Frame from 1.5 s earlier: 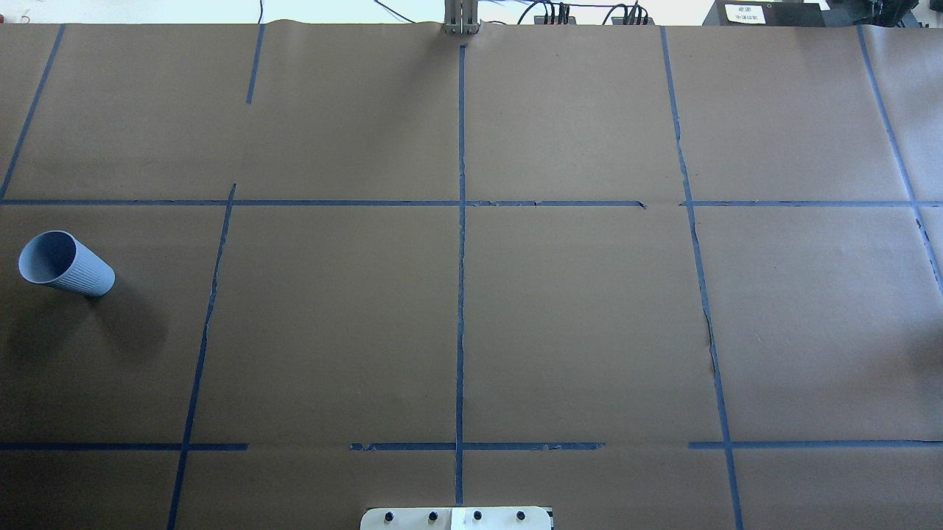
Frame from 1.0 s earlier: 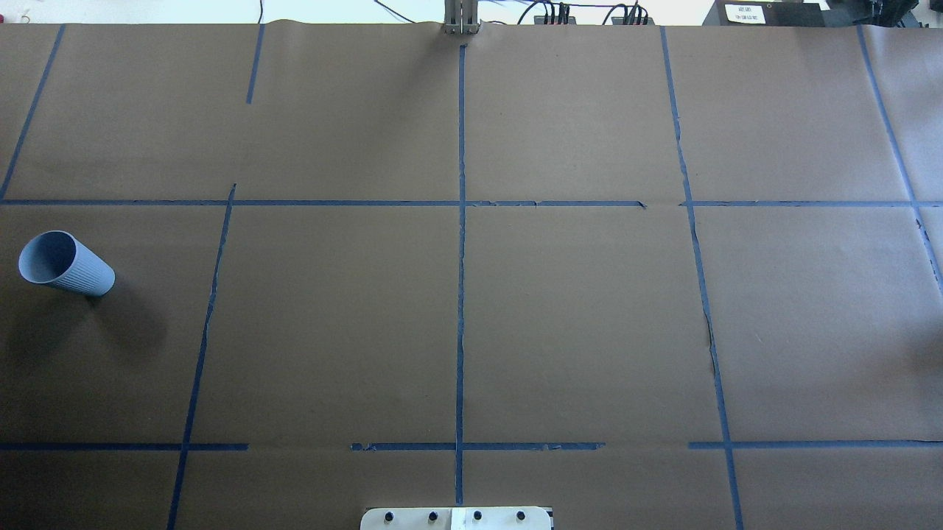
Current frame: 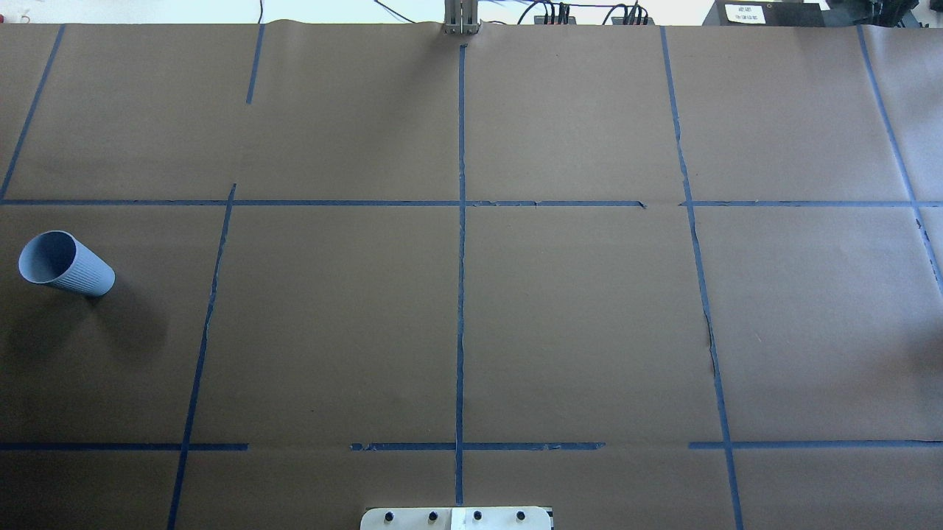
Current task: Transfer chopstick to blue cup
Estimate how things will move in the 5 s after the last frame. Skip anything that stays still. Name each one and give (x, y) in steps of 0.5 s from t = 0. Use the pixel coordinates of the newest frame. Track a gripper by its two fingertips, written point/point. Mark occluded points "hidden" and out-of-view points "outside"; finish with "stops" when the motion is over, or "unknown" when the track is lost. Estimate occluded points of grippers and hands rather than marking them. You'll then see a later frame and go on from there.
blue cup: (66, 264) (66, 264) (66, 264) (66, 264) (66, 264) (66, 264) (103, 252) (184, 227) (278, 235) (412, 259) (470, 266)
robot's left gripper: outside outside outside outside/(4, 233) outside/(37, 252) (6, 274)/(59, 266) (42, 271)/(50, 270) (112, 233)/(115, 232) (284, 257)/(287, 256) (427, 277)/(429, 276) (445, 276)/(448, 276)

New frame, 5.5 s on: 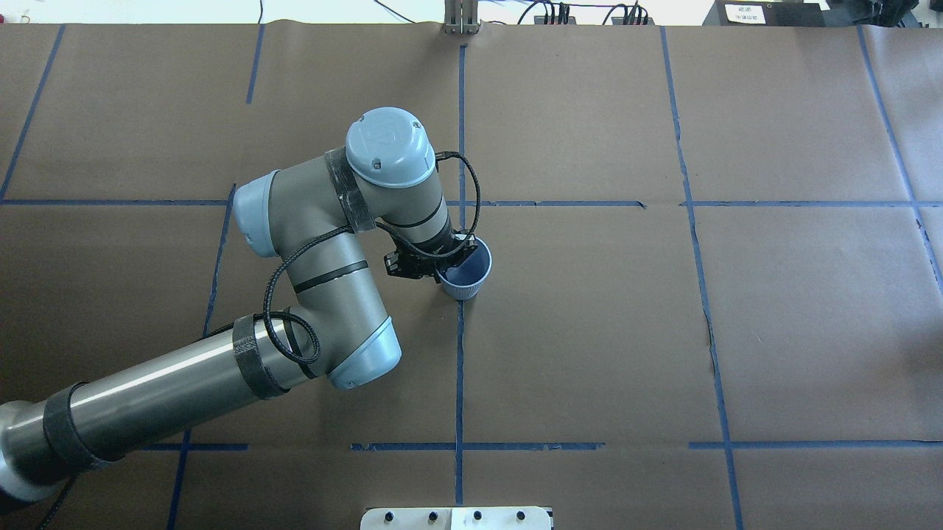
robot's left gripper: (436, 277)/(439, 276) (420, 281)/(452, 271) (394, 276)/(452, 258) (305, 254)/(371, 232) (176, 223)/(253, 212) (158, 224)/(235, 214) (157, 226)/(235, 216) (157, 228)/(235, 219) stops

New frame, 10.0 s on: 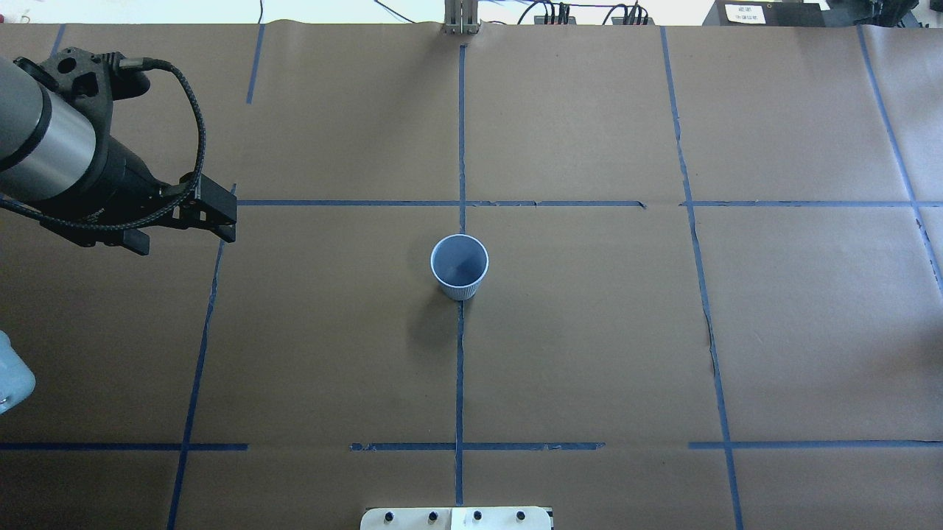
pink chopstick: hidden hidden hidden (882, 73) (703, 91) (574, 151) (494, 201) (452, 261) (462, 273) (464, 284) (464, 287)
robot's left gripper: (149, 244)/(229, 233) (146, 244)/(226, 233) (133, 238)/(214, 227) (78, 213)/(160, 209) outside/(81, 167) outside outside outside outside outside outside
robot's right gripper: outside outside outside outside (707, 89)/(714, 91) (559, 159)/(567, 161) (457, 231)/(464, 233) (447, 263)/(454, 264) (460, 272)/(468, 274) (454, 241)/(499, 254) (583, 169)/(654, 183)

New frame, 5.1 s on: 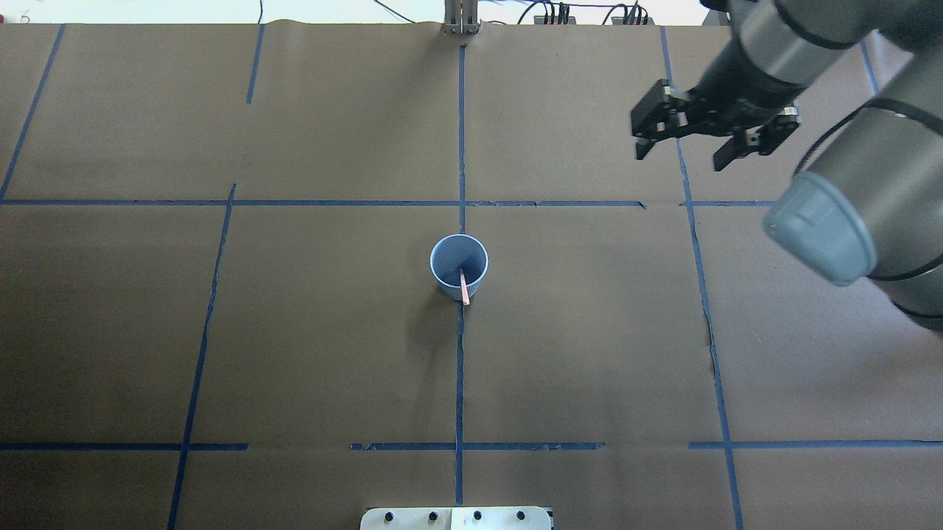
robot's right gripper: (638, 160)/(708, 170) (893, 159)/outside outside outside outside stops

